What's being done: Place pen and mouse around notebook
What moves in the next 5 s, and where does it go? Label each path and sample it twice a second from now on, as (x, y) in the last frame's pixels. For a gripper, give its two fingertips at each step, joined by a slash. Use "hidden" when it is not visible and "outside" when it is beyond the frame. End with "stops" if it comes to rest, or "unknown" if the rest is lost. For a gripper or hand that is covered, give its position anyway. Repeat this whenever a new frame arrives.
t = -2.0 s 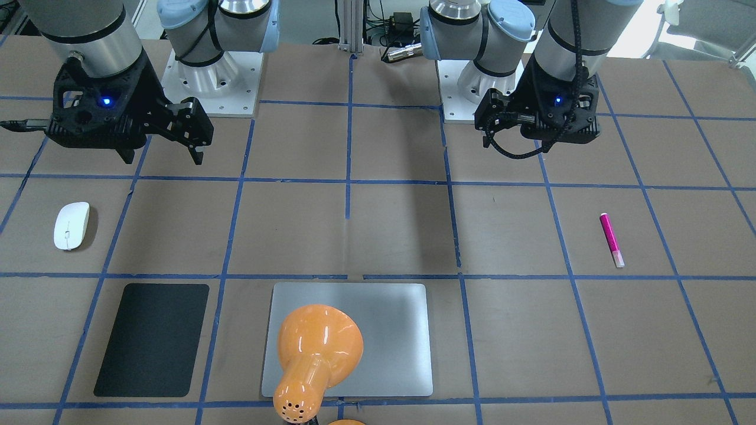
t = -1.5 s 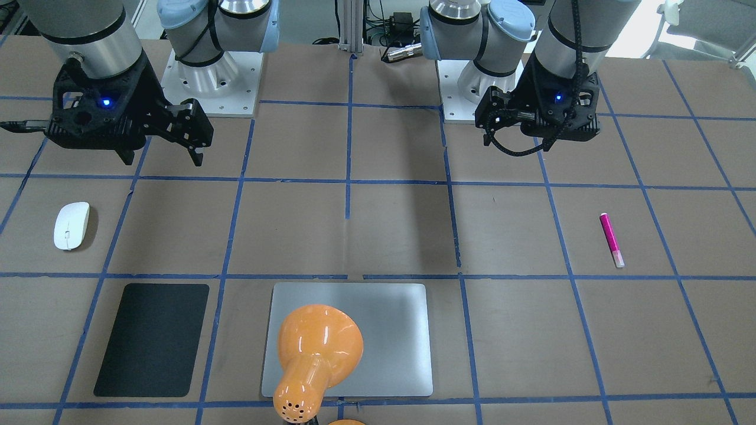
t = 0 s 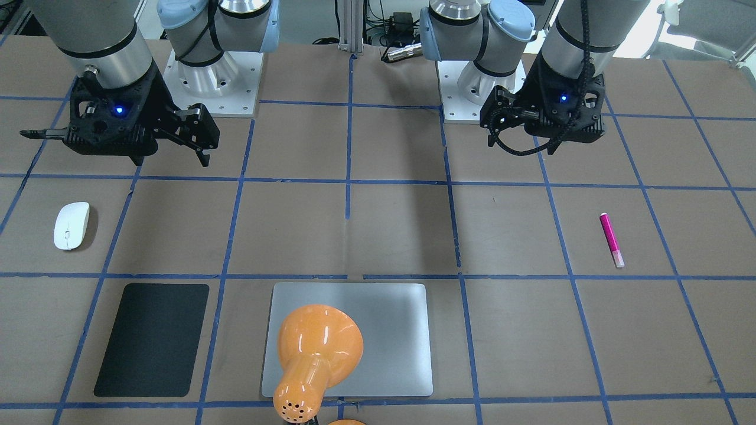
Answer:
white computer mouse: (72, 226) (72, 226) (72, 226) (72, 226) (72, 226) (72, 226) (67, 225) (60, 224) (52, 223) (50, 276) (92, 317)
robot's left gripper: (545, 151)/(492, 144) (557, 159)/(503, 152) (618, 170)/(565, 163) (692, 177)/(645, 179) (682, 209)/(640, 212) (654, 230)/(615, 233) (637, 237)/(603, 242) (628, 240)/(598, 245) (625, 243)/(596, 247) (624, 245)/(602, 248) (615, 246)/(608, 247)
robot's right gripper: (203, 161)/(143, 160) (198, 164)/(138, 163) (129, 176)/(72, 173) (87, 205)/(34, 209) (83, 216)/(35, 221) (89, 218)/(44, 222) (95, 221)/(52, 223) (89, 226)/(59, 228) (78, 222)/(48, 222) (64, 266)/(29, 268) (135, 336)/(102, 336)

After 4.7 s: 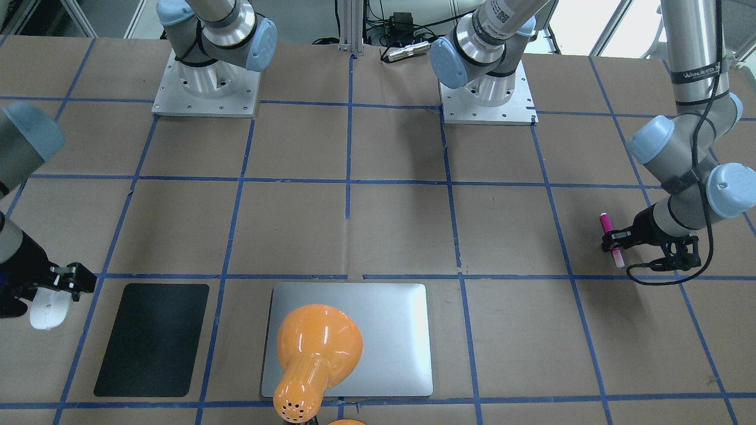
white computer mouse: (51, 305) (117, 324) (157, 334) (156, 329) stops
pink pen with white cap: (612, 240) (612, 242) (605, 252) (568, 267) (487, 262) (412, 257) (373, 251) (354, 249) (351, 251) stops
robot's left gripper: (621, 245)/(604, 248) (614, 246)/(608, 247) (620, 258)/(614, 260) (577, 277)/(571, 281) (487, 273)/(482, 278) (418, 258)/(414, 264) (376, 247)/(373, 254) (361, 250)/(358, 256) (357, 249)/(354, 256) (362, 239)/(354, 261) (398, 245)/(372, 274)
robot's right gripper: (80, 299)/(45, 301) (162, 341)/(130, 340) (180, 333)/(150, 331) (176, 325)/(146, 324) (180, 323)/(140, 321) (164, 317)/(113, 315) (185, 253)/(123, 255) (202, 180)/(136, 184) (183, 195)/(117, 197) (193, 185)/(129, 187) (197, 184)/(131, 186)

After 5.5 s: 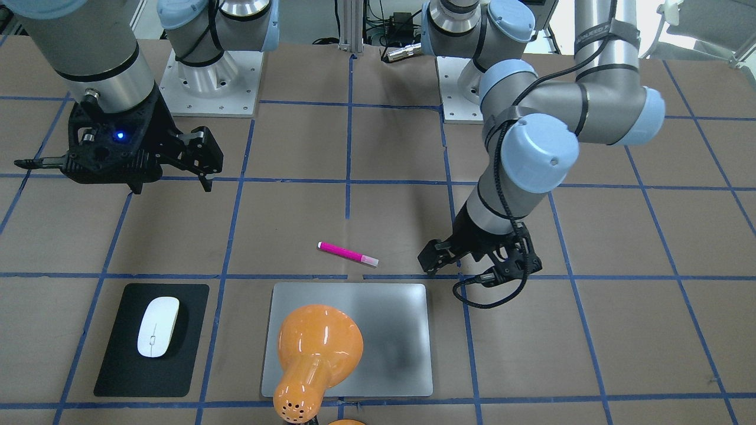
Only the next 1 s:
robot's left gripper: (471, 258)/(430, 272) (522, 234)/(475, 239) (549, 193)/(499, 196)

